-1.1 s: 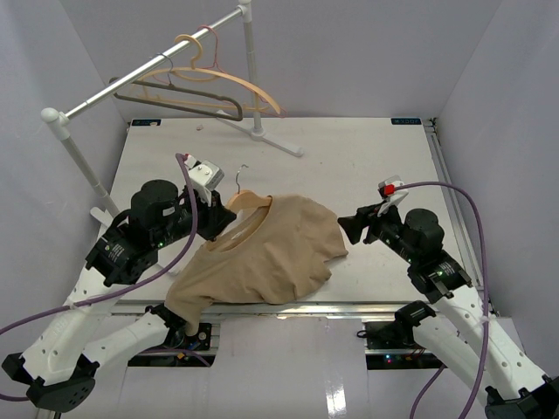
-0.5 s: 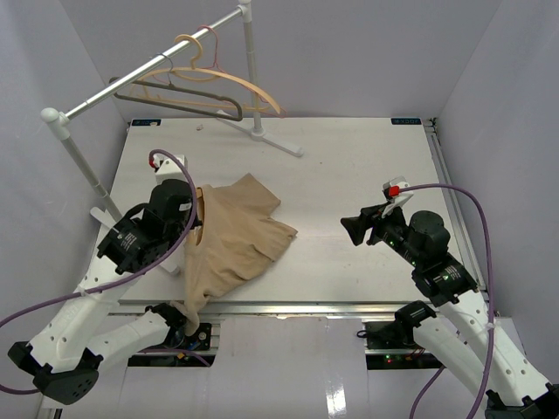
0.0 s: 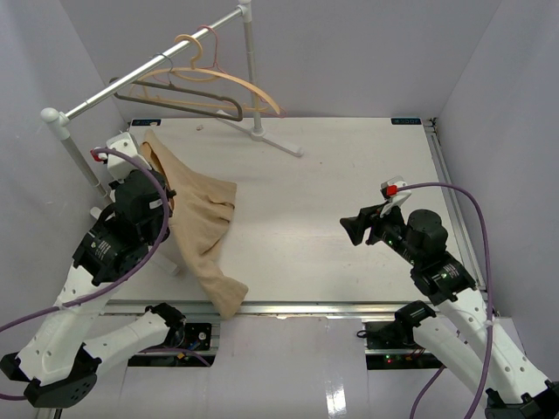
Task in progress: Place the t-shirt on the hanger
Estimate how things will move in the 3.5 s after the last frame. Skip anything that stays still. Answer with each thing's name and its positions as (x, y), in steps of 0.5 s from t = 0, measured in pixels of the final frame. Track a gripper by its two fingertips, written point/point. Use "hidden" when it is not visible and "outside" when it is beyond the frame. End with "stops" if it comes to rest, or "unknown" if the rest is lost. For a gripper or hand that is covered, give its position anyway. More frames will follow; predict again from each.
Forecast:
tan t-shirt: (194, 218) (179, 214) (170, 199) (172, 198) (171, 197) stops
wooden hanger with metal hook: (157, 179) (145, 154) (121, 142) (130, 137) stops
robot's left gripper: (148, 173)/(151, 171) (143, 146)/(145, 145) (126, 132)/(128, 131) (119, 134)/(121, 133) (118, 138)/(133, 128) (151, 132)/(183, 128) (238, 170)/(261, 177) (260, 214)/(280, 227)
robot's right gripper: (341, 219)/(359, 210) (340, 219)/(359, 210) (341, 220)/(359, 211) (341, 221)/(359, 212) (341, 221)/(359, 212) (335, 225)/(358, 212) (335, 222)/(359, 213) (346, 216)/(372, 212)

